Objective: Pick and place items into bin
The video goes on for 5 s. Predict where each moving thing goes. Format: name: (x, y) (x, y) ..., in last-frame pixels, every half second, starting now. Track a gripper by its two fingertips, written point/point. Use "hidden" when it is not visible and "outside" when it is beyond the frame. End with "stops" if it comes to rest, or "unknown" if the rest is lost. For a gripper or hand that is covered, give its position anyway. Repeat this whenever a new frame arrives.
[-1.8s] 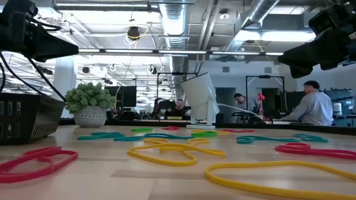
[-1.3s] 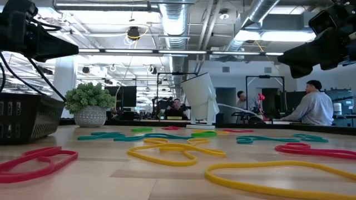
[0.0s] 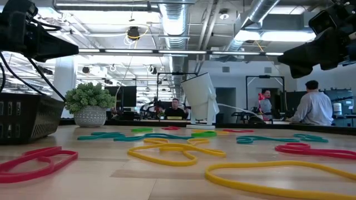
robot's left gripper: (78, 51)/(78, 49) (78, 51)/(78, 49) (78, 51)/(78, 49) (78, 51)/(78, 49) (78, 51)/(78, 49) (78, 51)/(78, 49) (78, 50)/(78, 52) (79, 49)/(78, 51) (67, 19)/(57, 13) outside outside
robot's right gripper: (283, 56)/(278, 59) (283, 56)/(278, 59) (283, 56)/(278, 59) (283, 56)/(278, 59) (283, 56)/(278, 59) (283, 56)/(278, 59) (283, 55)/(277, 58) (280, 20)/(275, 24) (269, 22)/(267, 26) (262, 33)/(261, 38) (239, 69)/(239, 71)

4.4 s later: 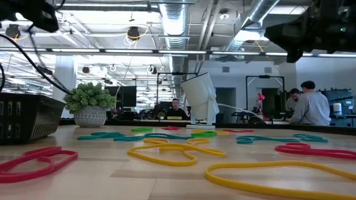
red rubber band: (238, 131) (238, 131) (238, 131) (238, 131) (239, 131) (193, 88) (147, 46) (109, 51) (98, 46) (97, 43) (85, 47)
robot's left gripper: outside outside (78, 1)/outside (78, 0)/outside outside outside outside (84, 13)/(79, 10) (94, 27)/(91, 25) (96, 28)/(94, 28) (92, 38)/(92, 38)
robot's right gripper: (264, 32)/(263, 36) (243, 60)/(242, 63) (240, 112)/(240, 110) (239, 134)/(239, 133) (239, 139)/(239, 139) (198, 71)/(198, 71) (142, 27)/(142, 27) (103, 33)/(103, 33) (92, 22)/(92, 22) (93, 24)/(94, 24) (106, 27)/(108, 31)

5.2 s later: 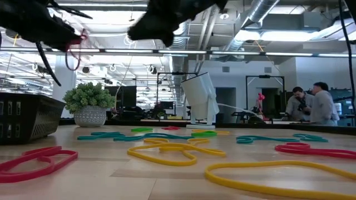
red rubber band: (76, 50) hidden hidden (11, 113) (10, 131) stops
robot's left gripper: (80, 39)/(80, 39) (39, 89)/(39, 89) outside (14, 106)/(13, 105) (27, 98)/(24, 95) (108, 13)/(108, 11) (154, 42)/(155, 41) (172, 104)/(174, 104) (175, 117)/(177, 117) (172, 127)/(174, 127) (171, 127)/(171, 127)
robot's right gripper: (131, 36)/(132, 39) (180, 76)/(181, 77) (183, 76)/(183, 77) (184, 77)/(184, 78) (183, 77)/(183, 77) (212, 45)/(211, 45) (232, 43)/(233, 46) (236, 80)/(237, 82) (236, 84)/(237, 85) stops

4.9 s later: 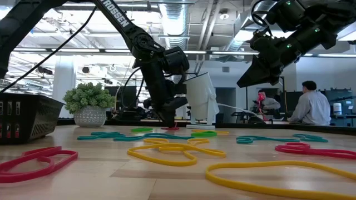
red rubber band: (170, 127) (164, 114) (121, 76) (68, 68) (29, 64) (12, 96) (9, 119) (11, 129) stops
robot's left gripper: (172, 129)/(172, 129) (166, 100)/(166, 100) (117, 43)/(117, 43) (67, 29)/(67, 29) (31, 37)/(31, 37) (24, 72)/(24, 72) (28, 98)/(28, 98) (21, 109)/(18, 109) (80, 47)/(77, 44) (115, 30)/(114, 29) (134, 36)/(132, 34)
robot's right gripper: (237, 85)/(238, 86) (237, 84)/(238, 86) (237, 84)/(238, 86) (236, 84)/(238, 86) (237, 84)/(238, 86) (236, 84)/(238, 86) (237, 84)/(238, 86) (236, 84)/(237, 86) (245, 73)/(245, 75) (293, 106)/(286, 106) (314, 143)/(304, 142)

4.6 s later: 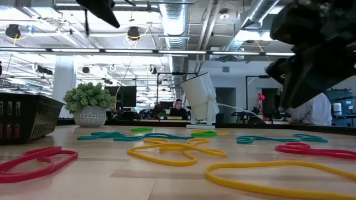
red rubber band: (318, 151) (318, 151) (318, 151) (301, 138) (210, 86) (90, 56) (38, 73) (21, 111) (13, 128) stops
robot's left gripper: (119, 26)/(118, 25) (135, 40)/(133, 38) (136, 43)/(134, 41) (136, 43)/(134, 42) (128, 36)/(127, 35) (100, 4)/(100, 3) (82, 14)/(82, 12) (81, 15)/(81, 13) (83, 19)/(82, 17) (111, 28)/(108, 24) (80, 54)/(66, 48)
robot's right gripper: (291, 107)/(284, 108) (315, 148)/(304, 147) (305, 154)/(295, 152) (292, 151)/(291, 151) (189, 37)/(189, 37) (96, 19)/(96, 19) (41, 47)/(41, 47) (31, 63)/(33, 64) (46, 22)/(50, 26) outside outside

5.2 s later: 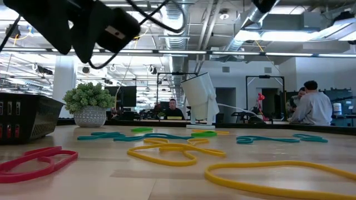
red rubber band: (35, 164) (35, 163) (36, 159) (35, 78) (28, 44) (16, 78) (11, 114) (19, 129) stops
robot's left gripper: (83, 56)/(67, 50) (69, 139)/(49, 139) (66, 155)/(54, 157) (38, 63)/(38, 63) (60, 20)/(60, 20) (38, 60)/(38, 60) (24, 114)/(24, 114) (33, 100)/(31, 99) (33, 82)/(32, 79) (88, 39)/(90, 34) (94, 32)/(95, 26)
robot's right gripper: outside (232, 12)/(230, 20) outside outside outside outside outside outside outside (261, 31)/(254, 37) (303, 69)/(301, 73)

